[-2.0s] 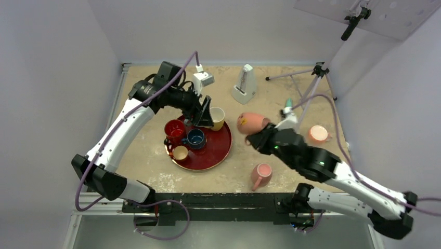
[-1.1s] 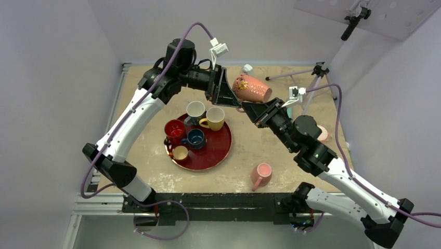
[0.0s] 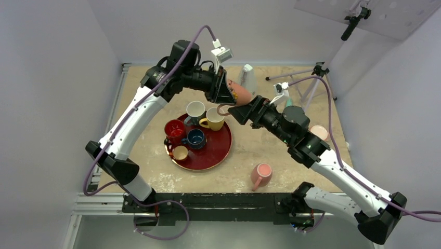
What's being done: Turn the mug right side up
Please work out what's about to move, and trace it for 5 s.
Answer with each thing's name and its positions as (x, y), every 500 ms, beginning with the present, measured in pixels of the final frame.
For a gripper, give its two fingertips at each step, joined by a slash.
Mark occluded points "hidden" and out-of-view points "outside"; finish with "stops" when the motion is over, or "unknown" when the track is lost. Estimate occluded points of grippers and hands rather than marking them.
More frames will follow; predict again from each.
pink mug with flower pattern: (236, 95) (217, 131) stops
plain pink mug: (261, 175) (261, 175) (261, 175) (261, 175) (261, 175) (257, 168) (252, 155) (253, 145) (255, 144) (265, 105) (257, 85)
robot's left gripper: (235, 100)/(236, 101) (220, 137)/(220, 138) (217, 142)/(217, 143) (216, 137)/(218, 147) (214, 132)/(216, 143) (212, 132)/(214, 143) (208, 126)/(211, 137) (207, 126)/(210, 137) (207, 126)/(211, 137) (208, 97)/(218, 111) (229, 85)/(235, 95)
robot's right gripper: (230, 108)/(242, 110) (254, 124)/(273, 130) (259, 133)/(278, 140) (257, 149)/(275, 153) (256, 162)/(276, 167) (254, 167)/(270, 169) (243, 144)/(263, 142) (248, 147)/(266, 148) (255, 149)/(256, 149) (257, 117)/(259, 117) (247, 98)/(248, 98)

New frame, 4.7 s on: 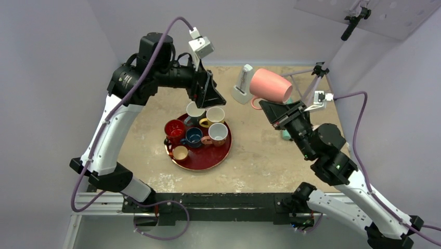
plain pink mug: (270, 87) (248, 84) (223, 116) (198, 152) (196, 151) stops
peach and white mug: hidden (318, 136) (318, 136) (318, 136) hidden (318, 136) (317, 136) (317, 137) (316, 139) (310, 146) (295, 150)
robot's left gripper: (217, 86)/(226, 101) (233, 86)/(238, 94) (230, 95)/(231, 96) (193, 157)/(193, 158) (194, 156)/(194, 157) (194, 154)/(194, 160) (197, 145)/(197, 155) (195, 144)/(196, 154) (196, 144)/(196, 154) (196, 143)/(197, 153) (204, 138)/(207, 150)
robot's right gripper: (260, 101)/(261, 101) (239, 100)/(240, 100) (231, 102)/(243, 101) (263, 116)/(282, 124) (291, 115)/(309, 129) (320, 114)/(335, 131) (331, 123)/(340, 138) (328, 125)/(335, 138) (325, 131)/(327, 135) (321, 133)/(323, 134) (297, 133)/(298, 134)

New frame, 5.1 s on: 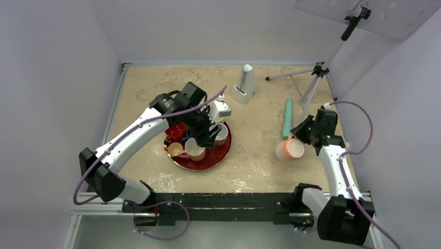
peach and white mug: (290, 149) (276, 137) (271, 128) (268, 122) (262, 130) (258, 137) (256, 133) (247, 136) (230, 151) (218, 156) (214, 153)
robot's left gripper: (209, 135)/(214, 146) (240, 126)/(246, 130) (256, 123)/(259, 124) (259, 120)/(259, 120) (258, 128)/(258, 128) (256, 133)/(257, 133) (256, 128)/(256, 128) (248, 138)/(248, 138) (238, 153)/(238, 153) (208, 161)/(208, 161) (208, 157)/(208, 157)
robot's right gripper: (292, 131)/(294, 132) (276, 114)/(277, 115) (272, 102)/(272, 103) (270, 96)/(271, 96) (268, 109)/(269, 110) (262, 125)/(262, 125) (266, 118)/(266, 119) (288, 112)/(289, 113) (302, 110)/(303, 110) (300, 111)/(301, 112) (298, 112)/(298, 113)

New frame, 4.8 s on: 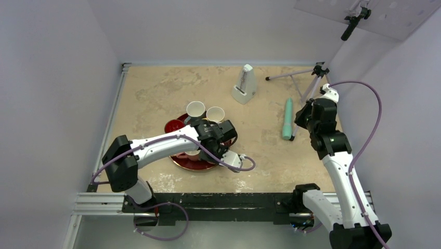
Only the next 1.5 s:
robot's left gripper: (209, 158)/(209, 158) (208, 155)/(206, 158) (213, 133)/(210, 153) (143, 122)/(166, 128)
robot's right gripper: (298, 113)/(298, 113) (295, 112)/(295, 112) (290, 112)/(292, 112) (287, 107)/(304, 109)

